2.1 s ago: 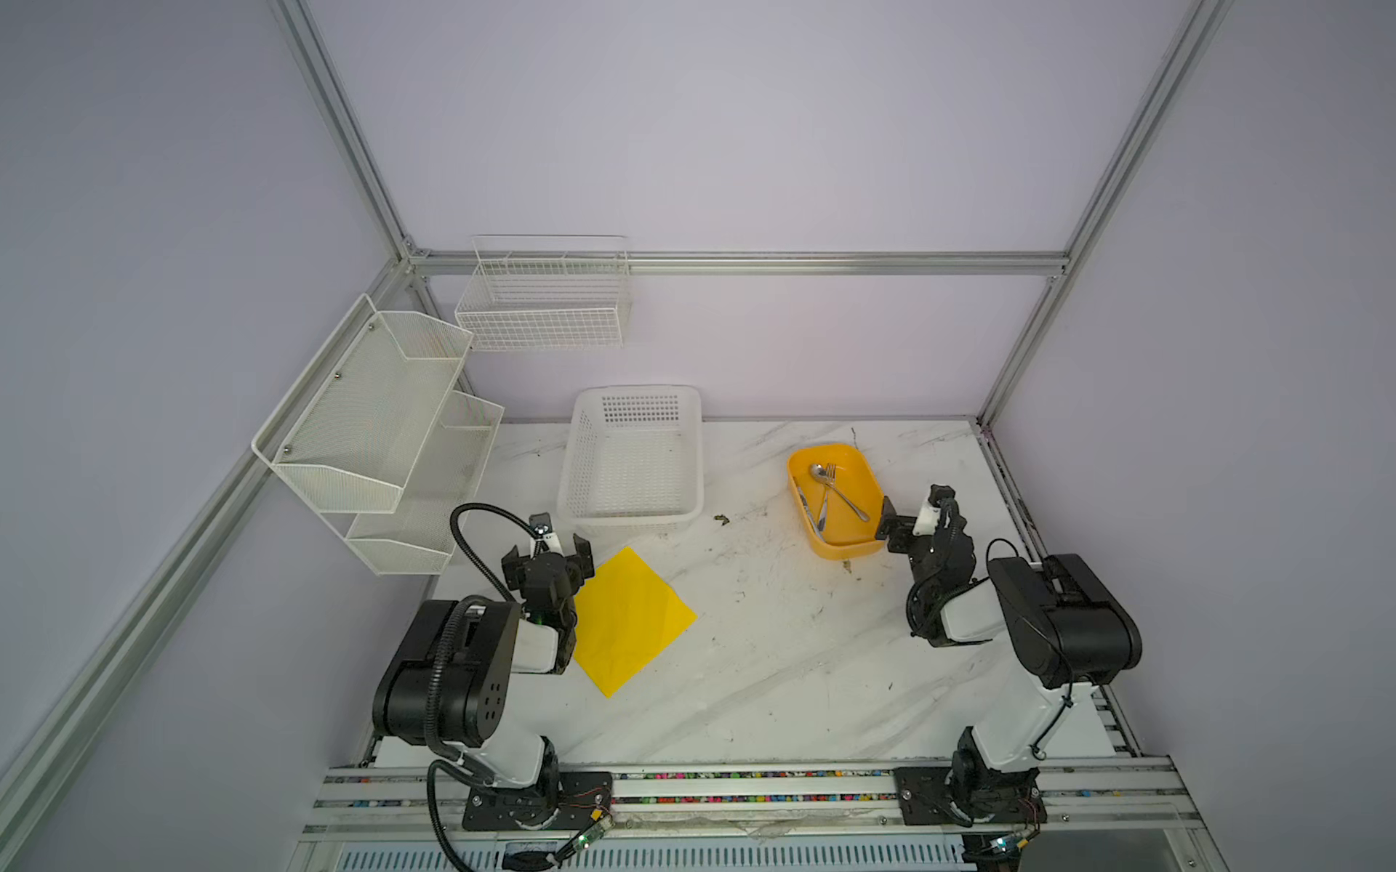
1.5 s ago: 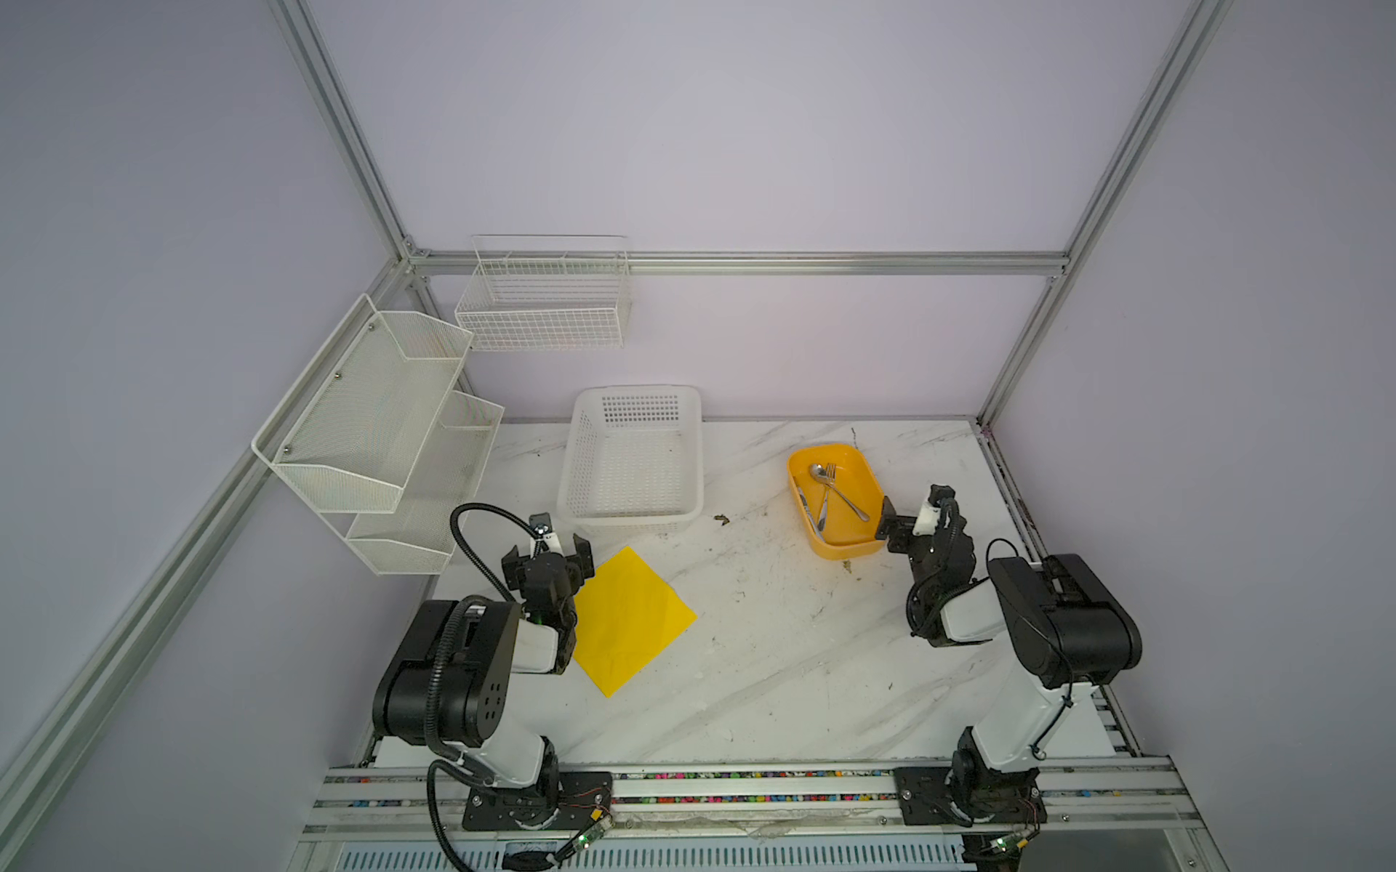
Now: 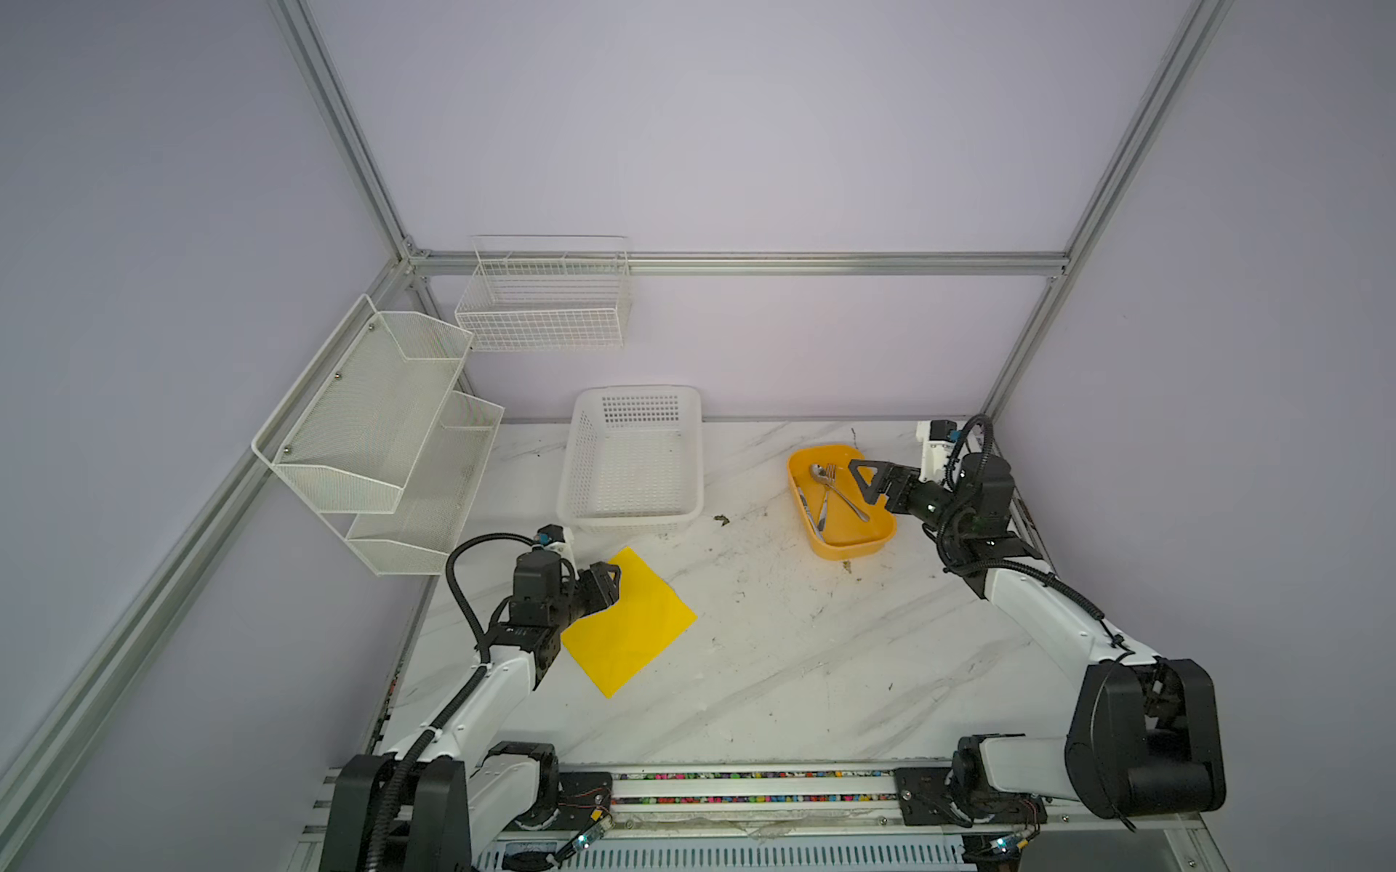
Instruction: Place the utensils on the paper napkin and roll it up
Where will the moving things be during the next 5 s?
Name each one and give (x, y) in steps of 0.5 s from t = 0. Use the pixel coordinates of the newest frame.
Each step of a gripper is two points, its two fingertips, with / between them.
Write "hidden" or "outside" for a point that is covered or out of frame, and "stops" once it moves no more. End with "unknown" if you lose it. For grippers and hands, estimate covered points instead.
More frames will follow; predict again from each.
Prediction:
yellow paper napkin: (624, 621) (636, 618) (661, 610) (711, 608) (711, 608) (718, 606) (738, 601) stops
robot's left gripper: (591, 579)/(618, 569) (622, 612)/(647, 604) (668, 613)/(692, 607) (717, 604)/(743, 598) (663, 575)/(699, 567) (648, 581)/(694, 574) (681, 595)/(716, 593) (704, 611)/(730, 608) (711, 614)/(735, 609) (713, 600)/(738, 596) (697, 593)/(723, 589)
robot's right gripper: (853, 462)/(886, 467) (829, 480)/(852, 485) (775, 523)/(800, 524) (776, 547)/(799, 549) (729, 585)/(748, 583) (729, 600)/(750, 596) (759, 596)/(785, 591) (753, 591)/(774, 586) (779, 596)/(801, 592) (774, 580)/(795, 576) (766, 595)/(783, 591)

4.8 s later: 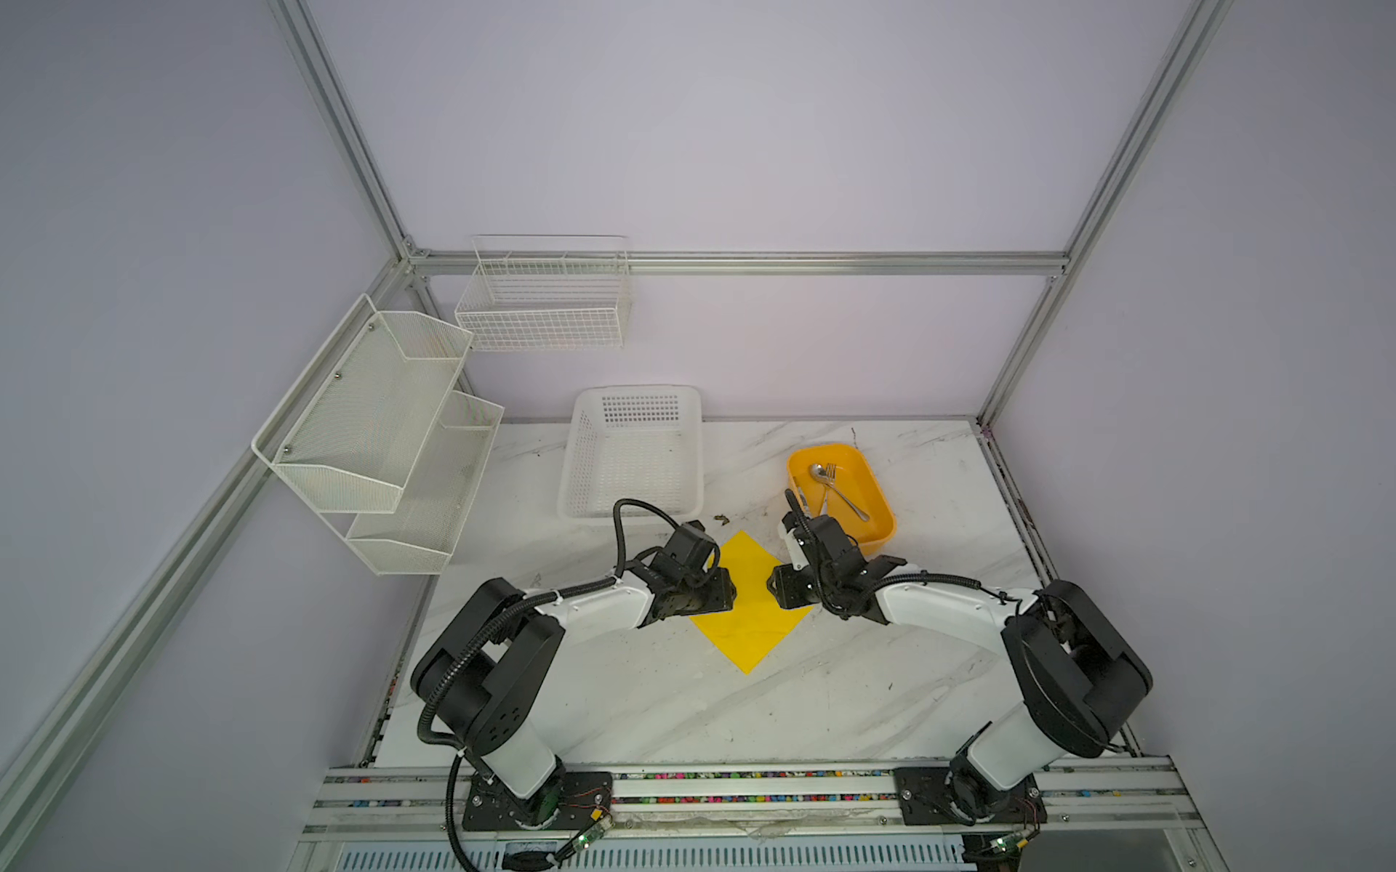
robot's left gripper: (709, 596)/(735, 592) (697, 594)/(722, 590) (703, 589)/(731, 585) (671, 521)/(716, 523) (670, 495)/(715, 500) (688, 474)/(733, 485) (660, 448)/(715, 461) (687, 507)/(735, 518) (694, 524)/(742, 537) (689, 537)/(737, 550) (677, 547)/(725, 560)
robot's right gripper: (768, 584)/(786, 581) (773, 596)/(790, 593) (775, 580)/(797, 576) (819, 501)/(845, 503) (848, 523)/(876, 525) (858, 545)/(885, 547) (846, 485)/(866, 486) (851, 501)/(862, 500) (848, 503)/(858, 502) stops

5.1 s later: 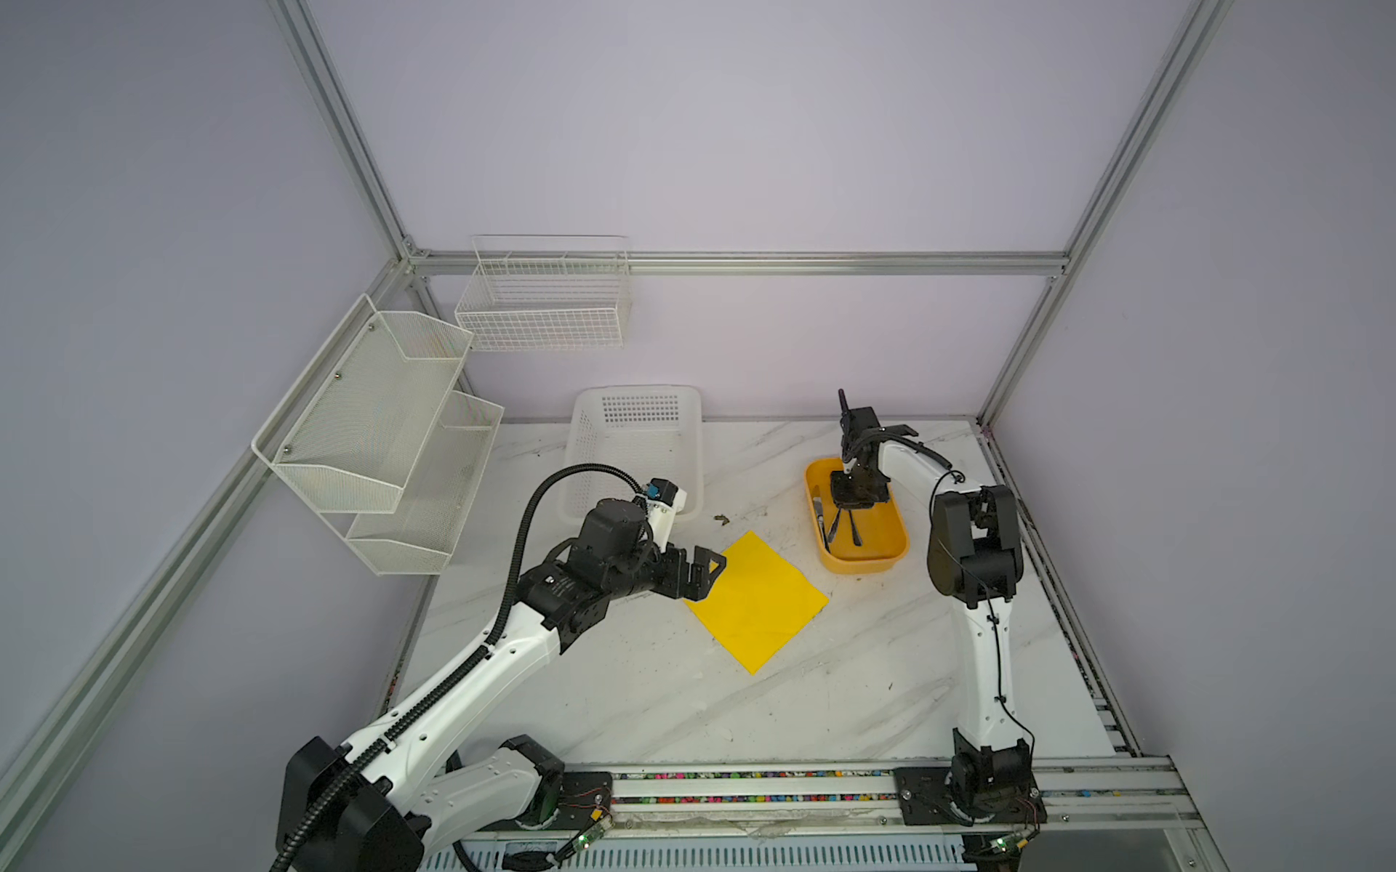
metal spoon: (848, 508) (848, 508) (848, 508) (849, 506) (851, 501) (818, 516) (745, 574) (737, 586) stops
robot's left gripper: (676, 549)/(725, 561) (677, 561)/(725, 572) (672, 573)/(721, 582) (670, 570)/(720, 574) (670, 571)/(720, 576) (656, 563)/(708, 567) (632, 563)/(687, 565) stops
robot's right gripper: (843, 507)/(848, 507) (842, 510)/(849, 510) (842, 508)/(845, 507) (841, 506)/(843, 506) (849, 487)/(852, 487) (818, 501)/(820, 501) (736, 561)/(738, 561) (733, 575)/(736, 575) stops

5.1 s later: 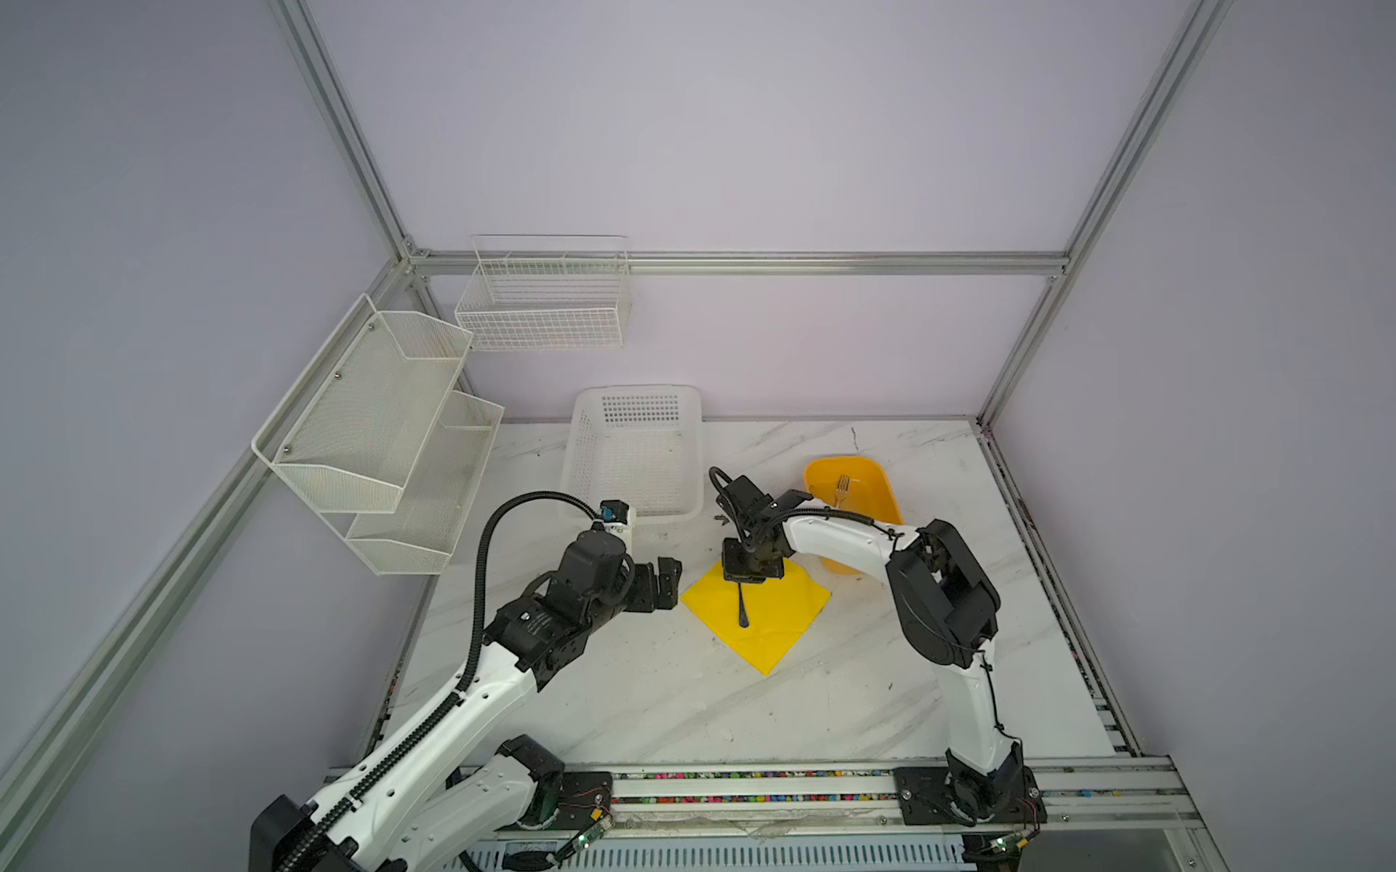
robot's left gripper: (624, 565)/(680, 567) (624, 565)/(680, 567) (625, 565)/(680, 567) (642, 574)/(695, 578) (680, 586)/(729, 592) (702, 581)/(751, 590) (733, 560)/(781, 567) (735, 547)/(784, 555) stops
robot's right gripper: (735, 579)/(737, 579) (734, 582)/(737, 582) (730, 581)/(738, 582) (773, 503)/(787, 506) (851, 507)/(864, 511) (834, 501)/(848, 504) (834, 510)/(843, 512) (839, 518)/(845, 518) (834, 516)/(842, 517) (837, 519)/(840, 519) (841, 499)/(844, 499)

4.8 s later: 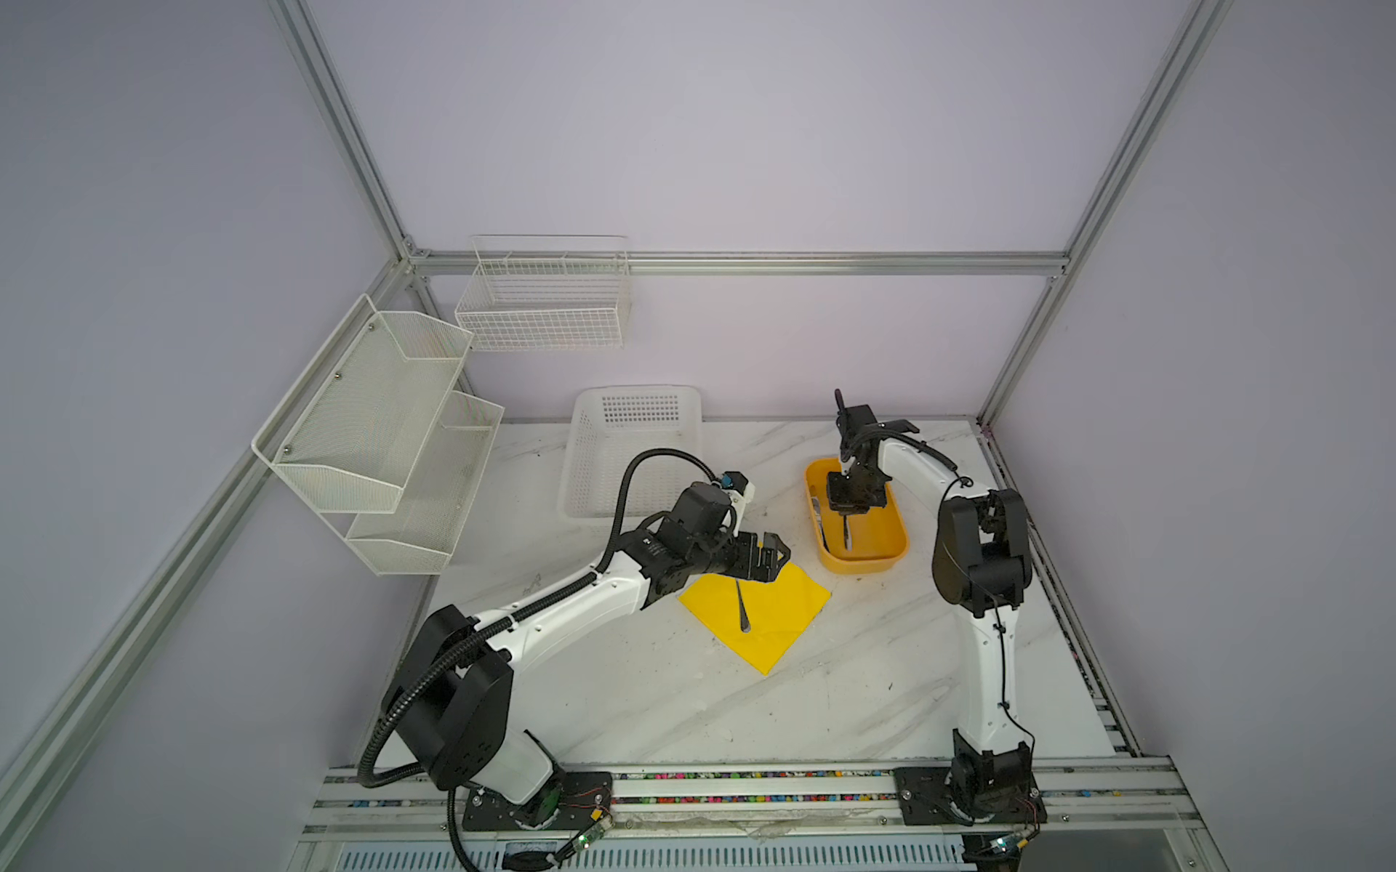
metal fork: (844, 514) (811, 532) (779, 560) (760, 587) stops
robot's left gripper: (741, 547)/(789, 554) (728, 538)/(779, 546) (699, 536)/(751, 537) (669, 549)/(721, 545) (660, 547)/(713, 541) (658, 549)/(711, 541) (658, 548)/(711, 540) (659, 547)/(711, 539) (665, 550)/(717, 544) (688, 569)/(738, 566) (728, 557)/(775, 556)
robot's right gripper: (839, 512)/(842, 512) (829, 496)/(832, 496) (770, 552)/(772, 552) (751, 578)/(754, 578) (748, 584)/(751, 585) (745, 579)/(749, 579) (747, 582)/(752, 583) (747, 584)/(753, 584) (744, 585)/(754, 585) (812, 499)/(825, 502) (829, 524)/(842, 526)

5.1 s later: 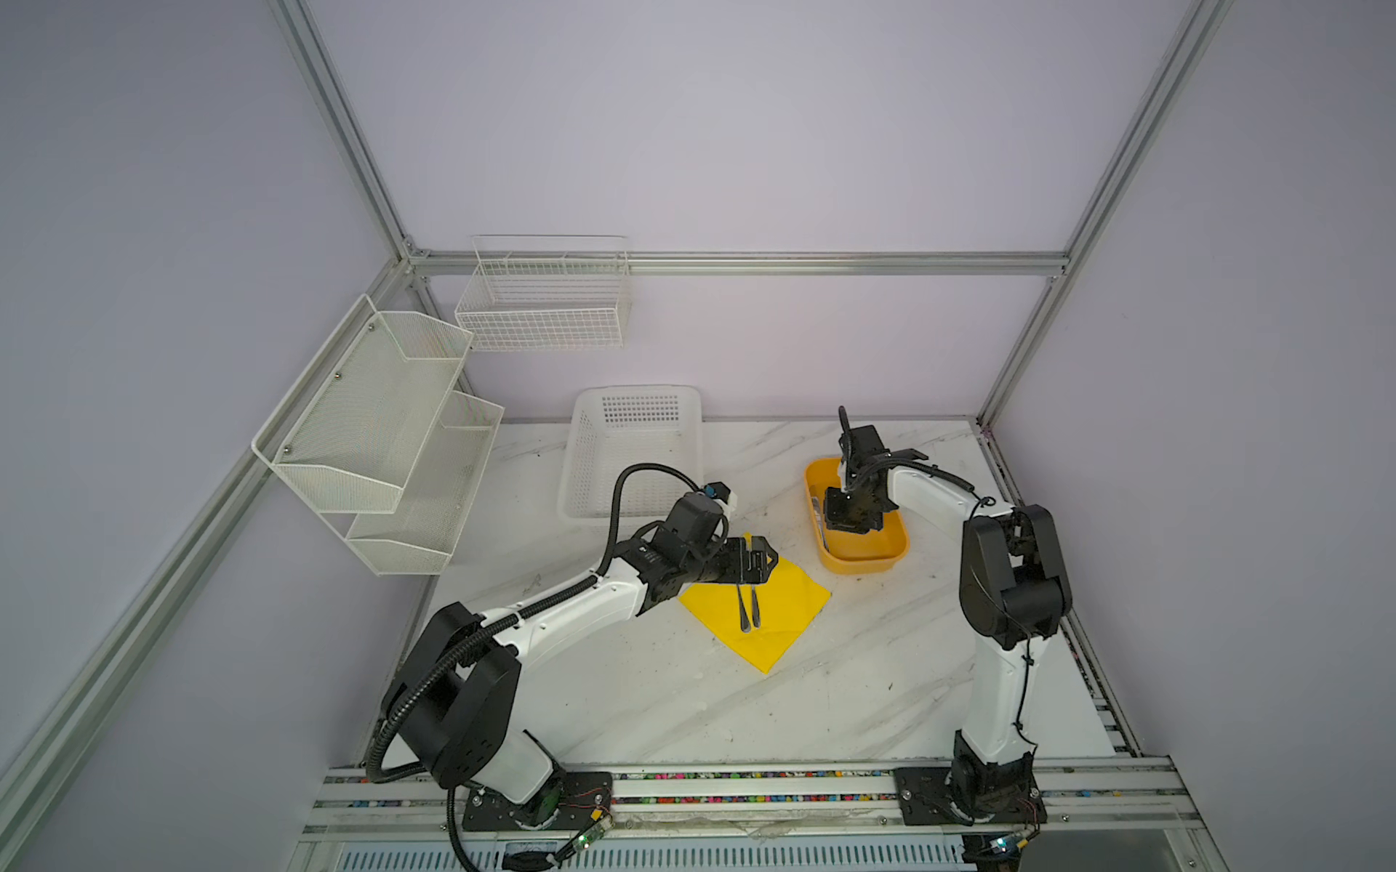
metal knife: (820, 519) (820, 519) (839, 524) (850, 525) stops

